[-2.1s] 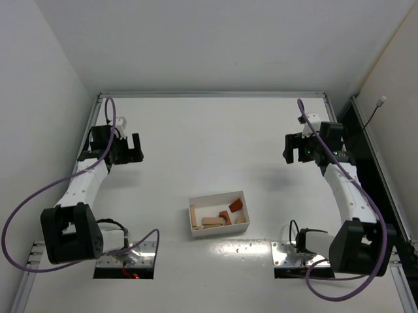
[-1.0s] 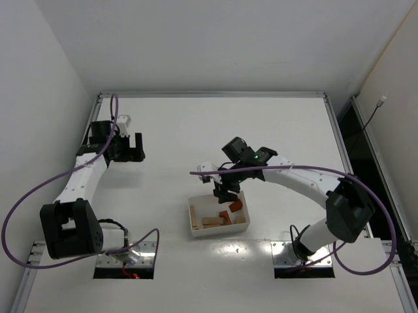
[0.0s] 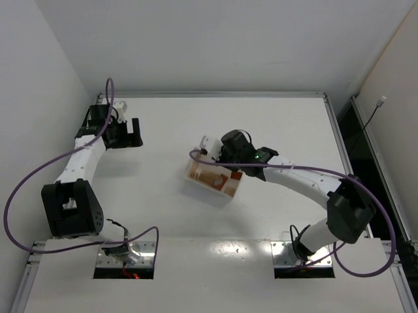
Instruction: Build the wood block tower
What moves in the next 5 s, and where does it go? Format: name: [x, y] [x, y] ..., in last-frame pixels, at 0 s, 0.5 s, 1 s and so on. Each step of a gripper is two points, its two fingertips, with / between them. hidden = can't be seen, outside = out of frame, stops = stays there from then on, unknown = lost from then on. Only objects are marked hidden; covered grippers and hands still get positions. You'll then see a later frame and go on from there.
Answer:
white perforated bin: [214, 175] [227, 148] [216, 148] [207, 144] [212, 154] [213, 157] [214, 156] [215, 144] [220, 143] [223, 119] [237, 113]
long light wood block: [194, 167] hidden hidden hidden hidden hidden [189, 174] [182, 181] [181, 184] stops
long light wood block: [206, 182] hidden hidden hidden hidden hidden [194, 178] [198, 181] stops
thick tan wood block: [208, 177] [214, 146] hidden hidden hidden hidden [199, 167] [171, 159] [152, 160] stops
small wood cube: [193, 175] [208, 148] hidden hidden hidden hidden hidden hidden [189, 175] stops
small wood cube: [230, 191] hidden hidden hidden hidden hidden hidden hidden [199, 172] stops
red-brown wedge block: [236, 175] [246, 156] hidden hidden hidden [192, 184] [187, 194] stops
red-brown arch block: [220, 182] hidden hidden hidden hidden hidden [223, 169] [212, 194] stops
robot's right gripper: [225, 160]/[225, 160] [233, 137]/[233, 137] [215, 142]/[215, 142] [206, 142]/[206, 142] [213, 155]/[213, 155] [213, 147]/[213, 147] [214, 152]/[214, 152] [217, 155]/[217, 155] [220, 137]/[220, 137] [240, 115]/[240, 115] [242, 113]/[242, 113]

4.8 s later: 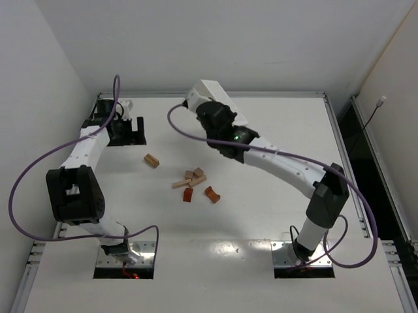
white perforated bin: [219, 106] [272, 127] [293, 123] [305, 119] stops
long light wood block: [181, 184] [181, 184] [181, 184] [181, 184] [181, 184] [181, 184] [181, 184] hidden hidden [200, 134] [211, 148]
small wood cube: [189, 175] [189, 175] [189, 175] [189, 175] [189, 175] [189, 175] [189, 175] hidden hidden [187, 164] [187, 164]
robot's left gripper: [126, 144]/[147, 143] [132, 142]/[152, 142] [133, 129]/[153, 131] [136, 132]/[155, 133] [150, 138]/[169, 144] [170, 179]/[179, 187] [174, 178]/[180, 185] [176, 181]/[181, 189] [179, 183]/[179, 184] [203, 132]/[204, 133] [211, 153]/[211, 152]
robot's right gripper: [226, 106]/[226, 106] [287, 123]/[287, 123] [312, 114]/[312, 114] [312, 118]/[325, 117] [296, 117]/[317, 111] [273, 143]/[289, 128] [271, 149]/[287, 134] [271, 151]/[287, 136] [270, 152]/[287, 137] [263, 148]/[278, 139] [257, 143]/[271, 140]

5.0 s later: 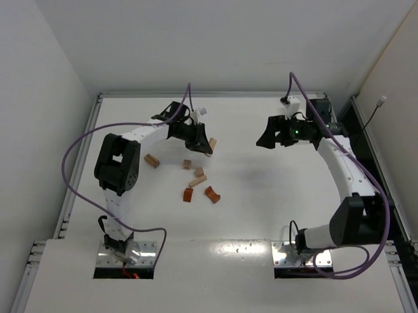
long light wood block: [198, 181] [198, 181] [198, 181] [198, 181] [198, 181] [198, 181] [198, 181] [198, 181] [198, 180] [205, 171] [212, 161]
robot's left gripper: [211, 153]/[212, 153] [207, 155]/[209, 154] [199, 150]/[206, 148] [178, 138]/[185, 139] [127, 142]/[143, 138] [120, 146]/[135, 140] [122, 145]/[137, 139] [123, 146]/[138, 140] [124, 147]/[139, 141] [134, 147]/[143, 144] [180, 144]/[182, 144]
robot's right gripper: [257, 143]/[271, 139] [255, 140]/[269, 137] [255, 138]/[269, 135] [228, 157]/[235, 143] [200, 174]/[197, 161] [191, 185]/[188, 179] [197, 187]/[193, 183] [196, 184]/[193, 180] [197, 183]/[196, 182] [198, 158]/[198, 157] [225, 143]/[226, 143]

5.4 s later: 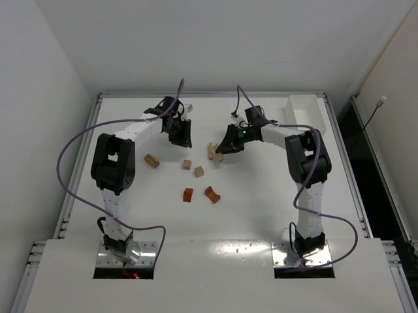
long light wood block: [210, 151] [210, 151] [210, 151] [210, 151] [210, 151] [216, 153] [219, 150] stops
long light wood block: [218, 153] [226, 148] stops
robot's left gripper: [189, 146]/[191, 147] [191, 143]/[194, 143] [204, 149]/[207, 150] [204, 145]/[211, 147] [209, 149]/[214, 151] [213, 154]/[214, 154] [221, 155]/[222, 155] [212, 147]/[217, 145] [206, 143]/[210, 143] [216, 144]/[221, 146] [213, 146]/[218, 148]
robot's right gripper: [218, 152]/[219, 152] [224, 145]/[228, 148] [234, 139]/[246, 145] [257, 128]/[269, 135] [263, 132]/[274, 140] [263, 131]/[274, 138] [260, 133]/[270, 141] [255, 133]/[265, 139] [252, 134]/[262, 140] stops

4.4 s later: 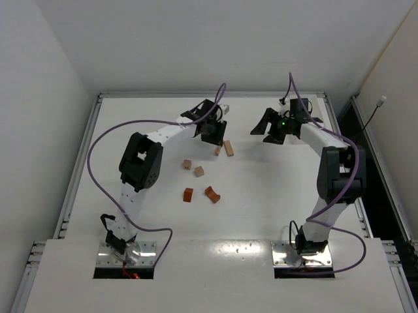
long light wood block: [219, 147] [219, 147] [219, 148] [219, 148] [217, 151] [211, 156] [207, 154] [206, 153] [206, 153] [212, 151] [217, 152]
long light wood block: [229, 148] [229, 148] [231, 149] [235, 150] stops
robot's left gripper: [217, 144]/[221, 145] [213, 146]/[218, 148] [216, 149]/[221, 151] [219, 153]/[220, 153] [213, 161]/[214, 160] [210, 162]/[213, 157] [193, 153]/[197, 149] [183, 150]/[183, 150] [193, 158]/[193, 158] [204, 152]/[204, 152] [208, 150]/[210, 151]
robot's right gripper: [252, 134]/[262, 139] [252, 133]/[261, 138] [252, 133]/[261, 138] [252, 134]/[261, 139] [251, 134]/[261, 139] [248, 135]/[258, 141] [246, 135]/[256, 140] [258, 137]/[259, 137] [258, 155]/[258, 155] [250, 158]/[256, 159] [244, 146]/[250, 147]

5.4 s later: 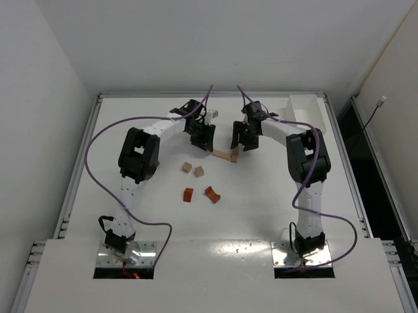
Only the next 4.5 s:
robot's left gripper: [208, 150]/[213, 151] [205, 153]/[207, 154] [212, 164]/[212, 164] [219, 157]/[219, 157] [219, 148]/[219, 148] [216, 146]/[223, 148] [209, 145]/[215, 147] [206, 145]/[213, 147] [193, 153]/[198, 154] [188, 146]/[193, 147]
robot's right gripper: [233, 148]/[242, 149] [233, 148]/[243, 149] [240, 141]/[251, 142] [248, 140]/[259, 142] [250, 153]/[261, 155] [241, 152]/[251, 154] [240, 150]/[250, 152] [236, 147]/[246, 148] [251, 140]/[256, 139] [242, 154]/[242, 154]

